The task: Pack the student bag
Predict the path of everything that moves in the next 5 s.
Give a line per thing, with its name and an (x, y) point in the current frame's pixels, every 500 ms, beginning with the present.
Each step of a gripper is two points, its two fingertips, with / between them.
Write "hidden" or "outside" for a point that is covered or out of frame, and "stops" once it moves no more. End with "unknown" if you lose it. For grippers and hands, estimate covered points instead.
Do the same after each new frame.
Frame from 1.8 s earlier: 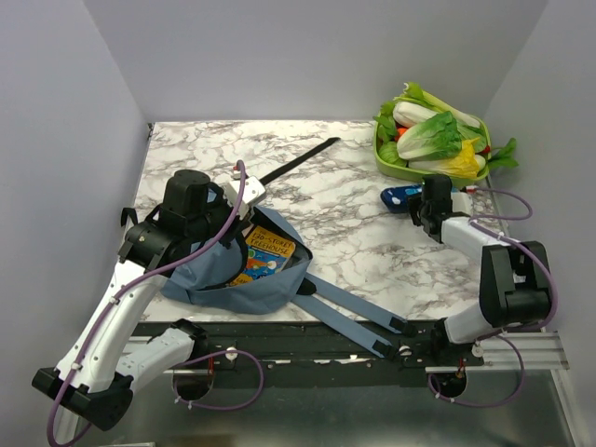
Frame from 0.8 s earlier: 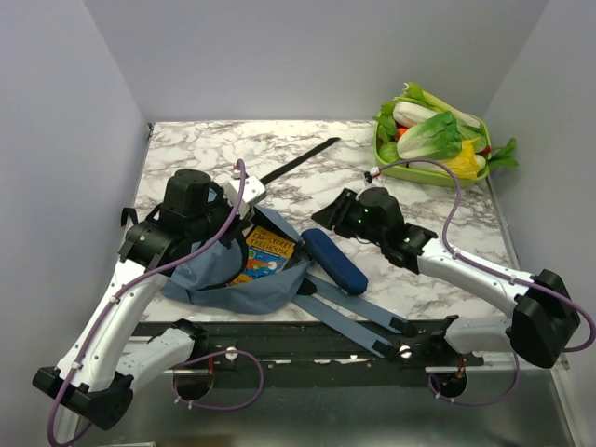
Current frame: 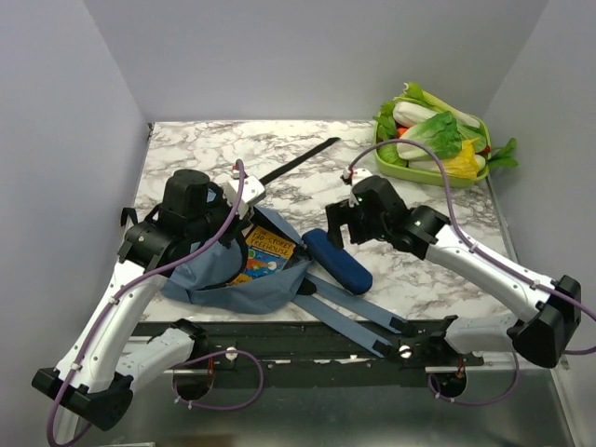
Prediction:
blue pencil case: (337, 261) (337, 261) (341, 259) (344, 251) (303, 254) (272, 253) (266, 242) (259, 242) (259, 247) (260, 248) (264, 252)
robot's right gripper: (329, 237)/(357, 226) (325, 269)/(348, 248) (327, 273)/(346, 253) (340, 249)/(345, 245) (293, 248)/(298, 246) (273, 246)/(277, 248) (271, 232)/(275, 236) (250, 231)/(263, 239) (272, 232)/(282, 235) (284, 224)/(284, 224) (274, 228)/(274, 228)

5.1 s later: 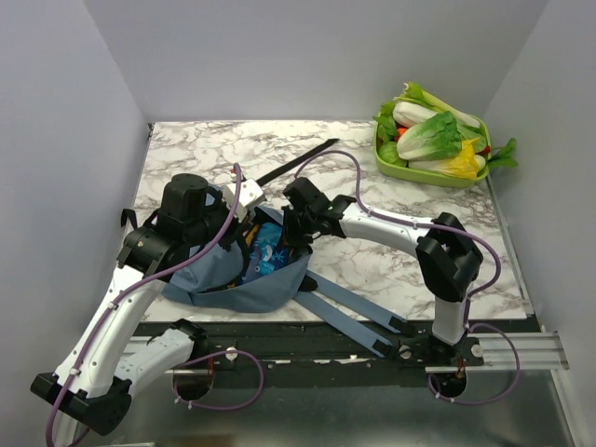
blue pencil case: (265, 255) (266, 256) (266, 256) (268, 253) (273, 244) (288, 240) (304, 238) hidden hidden hidden hidden
grey-blue backpack: (237, 257) (237, 257) (237, 257) (238, 254) (241, 245) (256, 240) (273, 236) (270, 233) (267, 229) stops
yellow and blue Treehouse book: (259, 258) (259, 258) (259, 258) (262, 255) (270, 246) (286, 242) (302, 239) hidden hidden hidden hidden
robot's left gripper: (252, 225)/(252, 225) (252, 225)/(252, 225) (255, 224)/(255, 224) (256, 224)/(256, 224) (264, 206)/(264, 206) (307, 192)/(307, 192) (314, 187)/(316, 192) (294, 173)/(308, 194) (236, 192)/(252, 214) (223, 196)/(242, 215) (208, 174)/(232, 188)
robot's right gripper: (279, 246)/(279, 246) (289, 228)/(290, 228) (307, 249)/(323, 249) (304, 263)/(311, 263) (315, 221)/(315, 221) (334, 222)/(346, 222) (334, 239)/(345, 232) (282, 262)/(288, 248) (260, 276)/(264, 267) (259, 276)/(266, 264) (258, 265)/(265, 254)

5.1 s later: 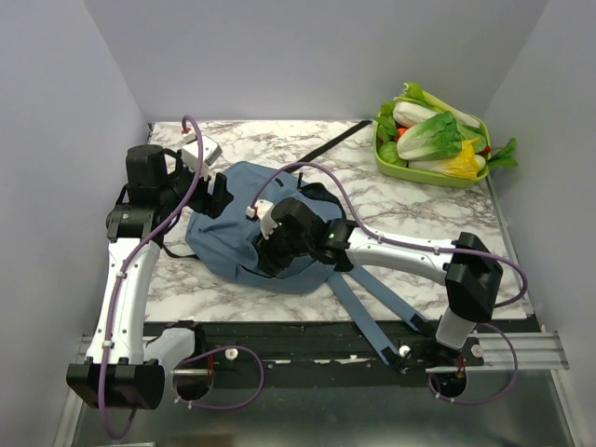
robot's left gripper: (210, 180)/(233, 195) (211, 183)/(233, 197) (207, 182)/(230, 196) (213, 187)/(234, 204) (240, 233)/(250, 257) (231, 220)/(245, 240) (227, 215)/(243, 234) (237, 229)/(249, 253) (260, 251)/(266, 277) (269, 254)/(272, 281) (275, 270)/(274, 280)
robot's right gripper: (258, 267)/(264, 257) (259, 268)/(264, 260) (257, 275)/(261, 269) (270, 262)/(270, 262) (274, 264)/(278, 260) (260, 269)/(269, 261) (266, 269)/(267, 268) (278, 261)/(278, 261) (280, 262)/(280, 262) (289, 259)/(289, 259) (291, 256)/(291, 256)

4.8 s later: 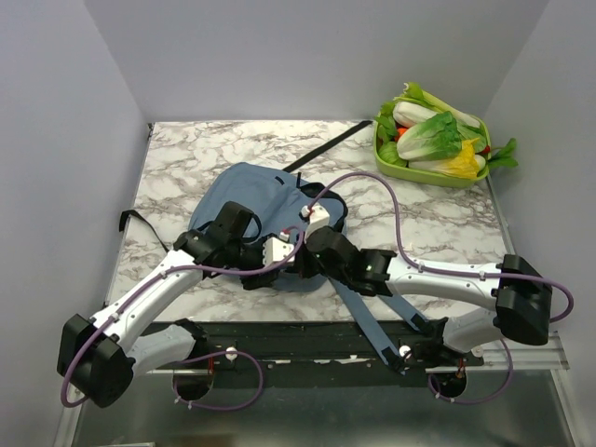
robot's left gripper: (274, 264)/(274, 285) (275, 273)/(275, 273) (273, 275)/(273, 275) (268, 263)/(268, 276) (302, 242)/(308, 257) (311, 247)/(321, 269) (317, 259)/(318, 261) (312, 270)/(312, 272) (295, 289)/(295, 289) (314, 221)/(333, 247) (322, 213)/(345, 234)
robot's right gripper: (290, 257)/(290, 257) (298, 251)/(298, 251) (322, 225)/(322, 225) (327, 211)/(327, 211) (323, 229)/(323, 229) (323, 229)/(323, 229) (325, 228)/(325, 228) (338, 207)/(338, 207) (332, 187)/(332, 187) (335, 195)/(335, 195) (335, 201)/(335, 201)

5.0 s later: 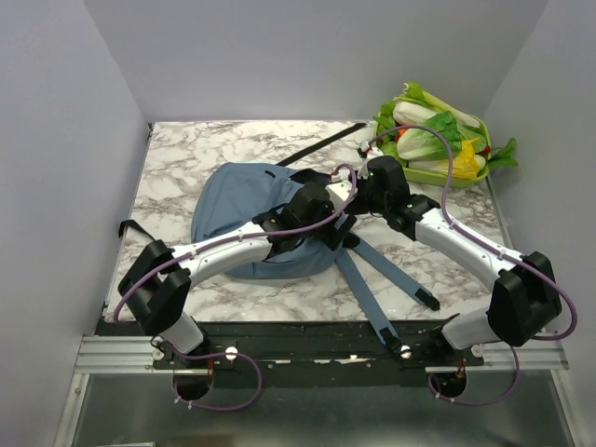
grey-blue backpack: (268, 222) (268, 222) (266, 223) (266, 228) (258, 233) (259, 237) (259, 237) (259, 237) (259, 237) (271, 247) (277, 234)
robot's left gripper: (323, 212)/(345, 233) (328, 223)/(335, 230) (334, 237)/(334, 237) (332, 265)/(332, 265) (310, 275)/(310, 275) (327, 232)/(339, 252) (326, 229)/(339, 243) (332, 235)/(342, 246) (339, 247)/(339, 247) (353, 276)/(353, 276) (327, 169)/(346, 200)
robot's right gripper: (335, 201)/(335, 201) (336, 201)/(336, 201) (336, 200)/(336, 200) (333, 193)/(333, 193) (323, 203)/(323, 203) (328, 207)/(328, 207) (329, 206)/(329, 206) (329, 207)/(329, 207) (329, 208)/(329, 208) (328, 202)/(328, 202) (319, 163)/(319, 163)

